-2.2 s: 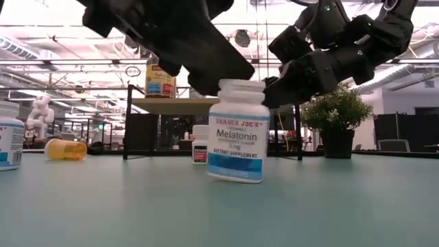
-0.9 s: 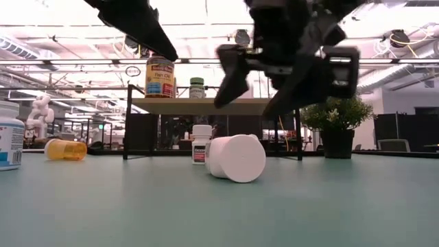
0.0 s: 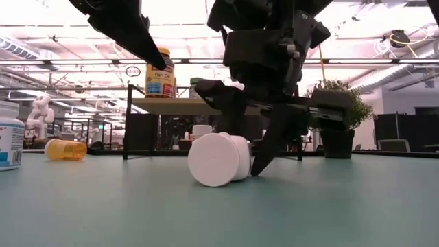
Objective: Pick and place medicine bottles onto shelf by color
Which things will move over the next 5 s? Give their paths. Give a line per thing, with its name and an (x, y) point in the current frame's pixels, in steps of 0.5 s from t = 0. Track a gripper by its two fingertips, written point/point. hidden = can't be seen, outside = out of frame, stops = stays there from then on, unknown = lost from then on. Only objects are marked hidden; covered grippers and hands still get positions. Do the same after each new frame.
white melatonin bottle: (219, 159) (220, 159) (218, 157) (207, 157) (196, 157) (194, 153) (234, 114) (276, 12) (285, 1) (282, 2) (279, 2)
robot's left gripper: (166, 68)/(164, 66) (168, 71)/(168, 68) (174, 73)/(177, 71) (172, 75)/(176, 72) (166, 78)/(171, 75) (167, 77)/(173, 75) (167, 58)/(174, 57) outside outside outside outside
robot's right gripper: (250, 177)/(226, 168) (273, 122)/(228, 117) (259, 142)/(208, 137) (226, 134)/(183, 127) (200, 179)/(164, 161) (215, 173)/(187, 169) (245, 130)/(217, 137) outside/(256, 17) outside/(262, 7) outside/(259, 8) outside/(257, 11)

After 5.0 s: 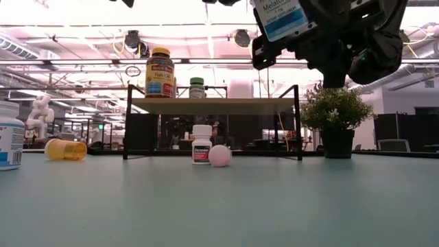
white melatonin bottle: (279, 2) (225, 29) (199, 56) (198, 75) (197, 87) stops
robot's left gripper: outside (226, 15)/(230, 10) (203, 48)/(208, 46) (209, 76)/(214, 75) (201, 81)/(206, 82) (201, 81)/(207, 81) (199, 76)/(206, 78) (197, 53)/(202, 55) (166, 34)/(168, 27) (117, 67)/(115, 61) (121, 60)/(121, 57)
robot's right gripper: outside/(257, 11) (253, 43)/(233, 70) (246, 60)/(230, 83) (246, 63)/(231, 84) (246, 65)/(231, 86) (246, 65)/(231, 86) (247, 65)/(231, 87) (247, 68)/(231, 89) (237, 77)/(225, 92) (169, 65)/(171, 75) (160, 106)/(166, 105)

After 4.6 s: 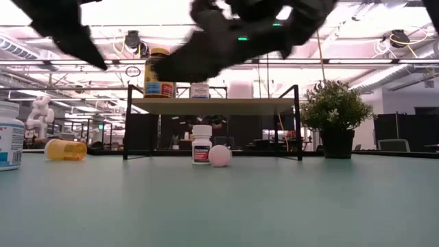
white Excedrin bottle with red label: (202, 145) (202, 145) (202, 145) (200, 150) (198, 155) (200, 150) (202, 145) (207, 154) (171, 165) (233, 158) (329, 187)
robot's left gripper: (108, 71)/(105, 65) (135, 62)/(136, 60) (204, 101)/(211, 101) (206, 135)/(216, 139) (194, 116)/(203, 116) (174, 105)/(181, 103) (173, 105)/(182, 103) (173, 105)/(182, 103) (170, 107)/(178, 105) (185, 96)/(190, 93) (179, 100)/(184, 95)
robot's right gripper: (149, 68)/(154, 77) (180, 105)/(183, 104) (257, 96)/(254, 100) (264, 100)/(262, 104) (248, 88)/(248, 101) (202, 129)/(207, 134) (192, 129)/(201, 134) (219, 164)/(220, 163) (228, 156)/(210, 145) (244, 109)/(224, 115) (275, 80)/(229, 88)

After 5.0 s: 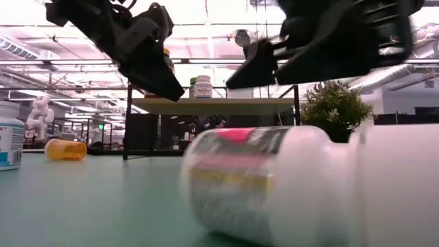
white Excedrin bottle with red label: (329, 187) (353, 184) (363, 183) (308, 151) (221, 94) (225, 72) (229, 51) (226, 43) (218, 45) (210, 46) (207, 57)
robot's left gripper: (179, 100)/(184, 95) (168, 102)/(170, 96) (165, 102)/(165, 96) (161, 104)/(162, 97) (177, 76)/(175, 69) (219, 32)/(223, 20) (222, 26)/(225, 10) (237, 32)/(245, 15) (236, 35)/(241, 26) (222, 31)/(226, 23) (219, 34)/(224, 31)
robot's right gripper: (275, 80)/(229, 88) (327, 205)/(221, 132) (375, 234)/(286, 167) (291, 185)/(252, 162) (228, 75)/(224, 78) (233, 58)/(231, 65) (230, 49)/(230, 57) (230, 53)/(229, 61) (230, 57)/(230, 65) (229, 55)/(231, 66) (240, 57)/(242, 69)

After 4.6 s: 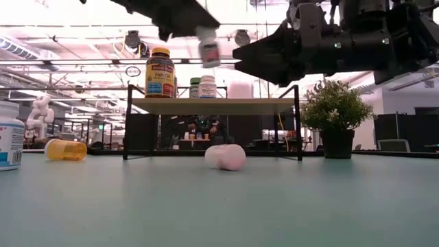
white Excedrin bottle with red label: (209, 47) (207, 59) (205, 71) (203, 84) (203, 85) (203, 86) stops
robot's left gripper: (216, 33)/(220, 26) (217, 39)/(222, 36) (210, 62)/(214, 60) (210, 76)/(215, 75) (208, 80)/(215, 79) (207, 63)/(214, 62) outside (171, 27)/(170, 24) (163, 72)/(163, 72) (161, 75)/(161, 75) (148, 79)/(148, 79)
robot's right gripper: (232, 56)/(234, 68) (240, 61)/(242, 72) (239, 65)/(242, 75) (239, 70)/(242, 79) (239, 71)/(242, 79) (239, 70)/(242, 79) (222, 58)/(229, 58) (232, 72)/(237, 71) (226, 86)/(228, 86) (214, 91)/(216, 90) (217, 66)/(219, 66)

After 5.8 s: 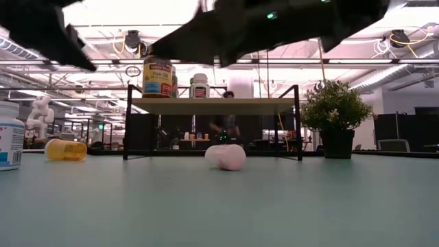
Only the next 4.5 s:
robot's left gripper: (96, 70)/(94, 69) (80, 81)/(78, 80) (94, 90)/(83, 89) (103, 96)/(93, 97) (68, 110)/(48, 108) (20, 113)/outside (10, 115)/outside (23, 123)/outside (27, 108)/outside (36, 99)/outside
robot's right gripper: (151, 49)/(155, 52) (113, 48)/(128, 56) (117, 52)/(132, 60) (117, 53)/(132, 60) (110, 38)/(124, 51) (65, 48)/(93, 66) stops

